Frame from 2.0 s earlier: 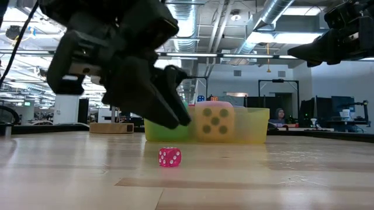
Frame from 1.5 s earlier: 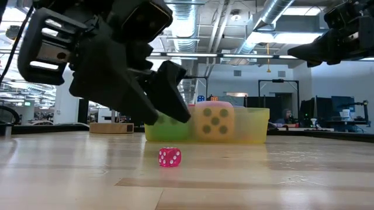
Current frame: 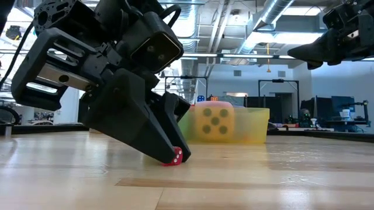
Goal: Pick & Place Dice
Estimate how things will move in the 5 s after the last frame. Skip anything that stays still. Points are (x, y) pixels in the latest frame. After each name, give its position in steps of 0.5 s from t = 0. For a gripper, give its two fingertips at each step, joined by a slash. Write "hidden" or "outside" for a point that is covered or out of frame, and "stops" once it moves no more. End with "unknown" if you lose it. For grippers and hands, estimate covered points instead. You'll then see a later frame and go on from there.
small pink die: (172, 156) (181, 117) (191, 77) (199, 46) hidden (186, 85) (183, 93) (180, 99) stops
robot's left gripper: (176, 155)/(161, 155) (172, 155)/(164, 155) (189, 106)/(183, 104) (202, 43)/(201, 41) (201, 65)/(201, 65) (197, 71)/(199, 70) (198, 71)/(199, 69) (198, 54)/(198, 54) (171, 0)/(171, 0) (143, 1)/(143, 0) (127, 19)/(126, 18)

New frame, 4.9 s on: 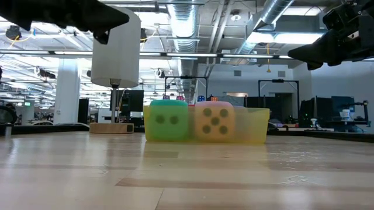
robot's left gripper: (129, 19)/(128, 18) (115, 28)/(115, 28) (101, 35)/(101, 35) (89, 22)/(88, 21) (91, 28)/(91, 28) (94, 45)/(94, 45) (96, 60)/(96, 60) (97, 69)/(97, 69) stops
robot's right gripper: (289, 54)/(289, 54) (289, 54)/(289, 54) (289, 54)/(289, 54) (289, 54)/(289, 54) (289, 54)/(289, 54) (288, 55)/(288, 55) (286, 50)/(286, 50) (296, 38)/(296, 38) (295, 48)/(295, 48) (294, 54)/(294, 54) (294, 54)/(294, 54)

